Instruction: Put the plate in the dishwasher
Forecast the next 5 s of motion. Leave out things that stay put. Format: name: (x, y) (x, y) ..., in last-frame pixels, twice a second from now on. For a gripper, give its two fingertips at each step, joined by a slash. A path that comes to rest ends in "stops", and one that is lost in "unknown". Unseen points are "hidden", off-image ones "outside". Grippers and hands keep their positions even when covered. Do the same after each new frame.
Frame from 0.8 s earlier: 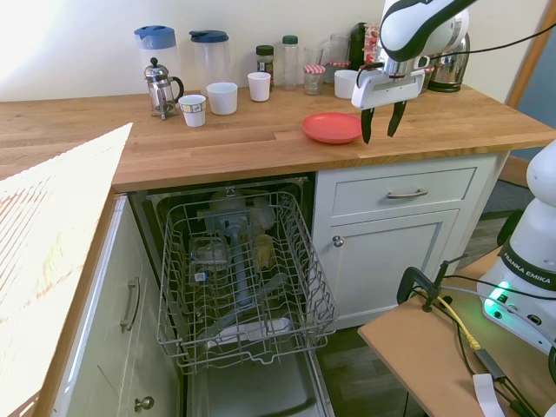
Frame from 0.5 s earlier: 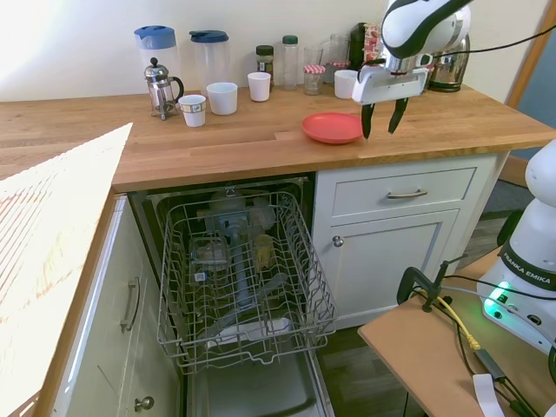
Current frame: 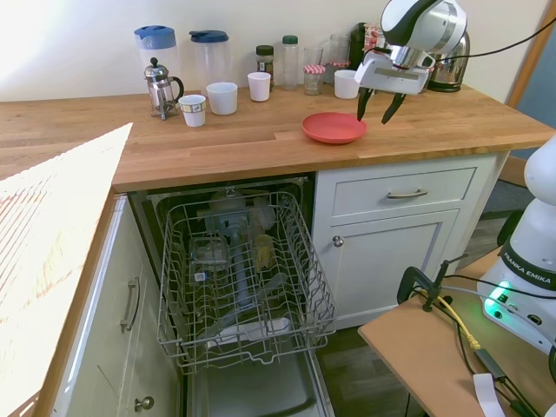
red plate: (334, 128) (334, 128) (330, 128) (326, 128) (320, 123) (291, 76) (233, 77) (241, 190) (238, 255) (227, 279) (225, 284)
gripper: (383, 122)/(359, 119) (369, 129)/(347, 122) (367, 129)/(345, 121) (359, 130)/(347, 125) (350, 127)/(347, 126) (325, 59)/(325, 59) (250, 27)/(250, 27) (231, 139)/(231, 139) (215, 223)/(215, 223) (209, 243)/(209, 243) (226, 255)/(226, 257)

